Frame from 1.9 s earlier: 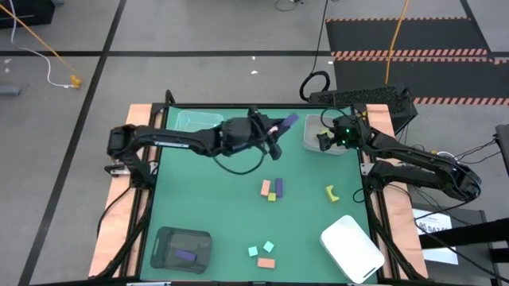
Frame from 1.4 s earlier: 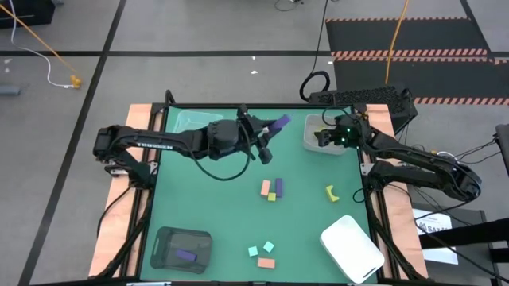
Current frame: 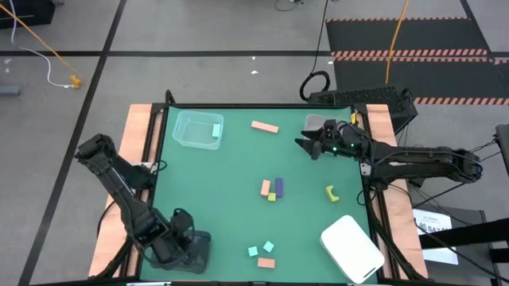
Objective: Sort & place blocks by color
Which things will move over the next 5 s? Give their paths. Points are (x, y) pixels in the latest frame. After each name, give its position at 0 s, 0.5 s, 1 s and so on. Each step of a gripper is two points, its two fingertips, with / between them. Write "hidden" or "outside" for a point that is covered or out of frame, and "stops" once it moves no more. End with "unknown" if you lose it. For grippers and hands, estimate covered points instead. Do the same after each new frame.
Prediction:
robot's left gripper: (183, 244)/(188, 248) (173, 251)/(182, 258) (183, 248)/(192, 254) (215, 195)/(221, 203) (234, 157)/(240, 166) (236, 157)/(242, 165) (236, 160)/(242, 168) (235, 153)/(242, 161) (234, 148)/(242, 155) (234, 149)/(242, 156) (233, 160)/(240, 167)
robot's right gripper: (296, 138)/(301, 131) (292, 140)/(298, 133) (293, 130)/(299, 122) (293, 126)/(300, 117) (289, 134)/(296, 124) (273, 139)/(280, 127) (267, 132)/(274, 121) (268, 136)/(274, 125) (270, 133)/(272, 129) (268, 131)/(270, 127) (267, 138)/(269, 134)

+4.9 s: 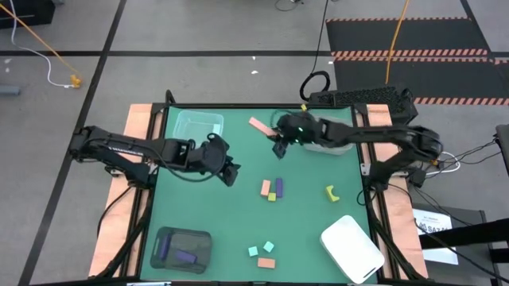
long orange plank block: (262, 127) (273, 153) (272, 175) (308, 231) (349, 258) (357, 252) (356, 259) stops
robot's right gripper: (267, 135)/(270, 131) (280, 162)/(279, 157) (282, 185)/(280, 182) (319, 238)/(319, 236) (363, 262)/(365, 259) (366, 257)/(371, 250) (333, 239)/(334, 234) (314, 210)/(313, 199) (323, 196)/(323, 183) (330, 193)/(336, 183) (324, 194)/(333, 188)

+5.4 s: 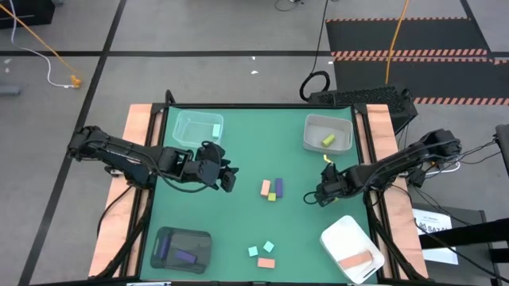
yellow arch block: (332, 194) hidden (297, 145) (299, 140) hidden hidden (317, 130) stops
robot's left gripper: (231, 162)/(239, 168) (231, 161)/(238, 168) (231, 159)/(239, 165) (235, 148)/(244, 154) (235, 145)/(244, 150) (235, 145)/(244, 150) (246, 151)/(255, 156) (253, 171)/(262, 175) (258, 182)/(266, 186) (266, 181)/(275, 187) (261, 181)/(272, 186)
robot's right gripper: (325, 195)/(332, 190) (319, 190)/(320, 189) (291, 154)/(291, 153) (298, 142)/(299, 140) (308, 132)/(309, 131) (324, 126)/(326, 126) (319, 129)/(328, 126) (315, 130)/(326, 129) (313, 127)/(324, 126) stops

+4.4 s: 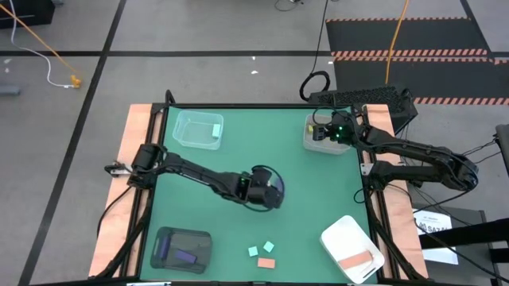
short orange block: hidden hidden hidden (269, 188) (273, 177) (280, 167) (283, 166) (281, 166) (274, 165) stops
robot's left gripper: (267, 183)/(276, 188) (261, 181)/(271, 186) (259, 182)/(273, 188) (266, 186)/(272, 188) (273, 176)/(279, 179) (278, 154)/(284, 159) (285, 162)/(290, 169) (280, 162)/(286, 169) (280, 156)/(285, 164) (281, 154)/(284, 162) (274, 158)/(277, 166)
robot's right gripper: (313, 126)/(324, 126) (313, 126)/(324, 126) (313, 126)/(324, 126) (313, 126)/(324, 126) (313, 126)/(324, 126) (312, 124)/(323, 125) (297, 155)/(303, 151) (291, 157)/(290, 150) (294, 153)/(290, 147) (288, 158)/(284, 155) (276, 162)/(274, 161)

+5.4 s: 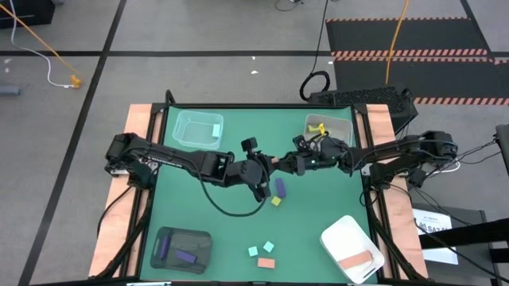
short orange block: (273, 161) (277, 155) (284, 153) (291, 182) (298, 211) (335, 252) (340, 245) (332, 246) stops
robot's left gripper: (274, 158)/(276, 166) (271, 155)/(277, 172) (256, 166)/(266, 177) (250, 167)/(258, 175) (249, 169)/(257, 177) (245, 169)/(253, 177) (245, 169)/(252, 177) (244, 169)/(252, 177) (244, 170)/(251, 178) (244, 169)/(251, 177) (254, 168)/(262, 175)
robot's right gripper: (270, 165)/(269, 163) (272, 161)/(271, 160) (285, 148)/(285, 144) (297, 162)/(294, 157) (299, 211)/(299, 208) (339, 254)/(341, 252) (347, 250)/(355, 244) (337, 258)/(340, 250) (320, 236)/(317, 228) (297, 192)/(296, 181) (289, 180)/(290, 165)

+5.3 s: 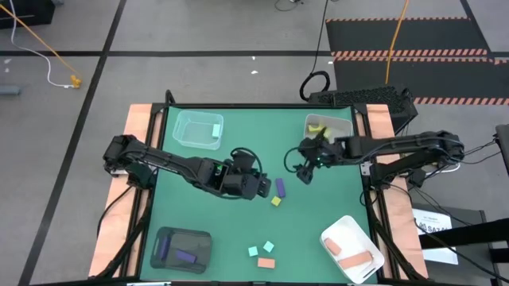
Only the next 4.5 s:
purple block: (280, 188) (280, 188) (280, 188) hidden hidden hidden (270, 170) (276, 165) (278, 167) (280, 169)
robot's left gripper: (258, 169)/(266, 174) (260, 169)/(268, 174) (259, 173)/(266, 180) (241, 177)/(248, 185) (224, 169)/(231, 177) (224, 170)/(232, 177) (241, 168)/(249, 176) (265, 166)/(274, 171) (273, 166)/(281, 168) (276, 167)/(279, 168)
robot's right gripper: (293, 166)/(301, 152) (285, 177)/(292, 166) (278, 178)/(290, 170) (273, 187)/(285, 179) (278, 189)/(287, 184) (280, 189)/(283, 187) (267, 170)/(269, 167) (279, 165)/(280, 160) (280, 169)/(279, 164) (280, 170)/(279, 164)

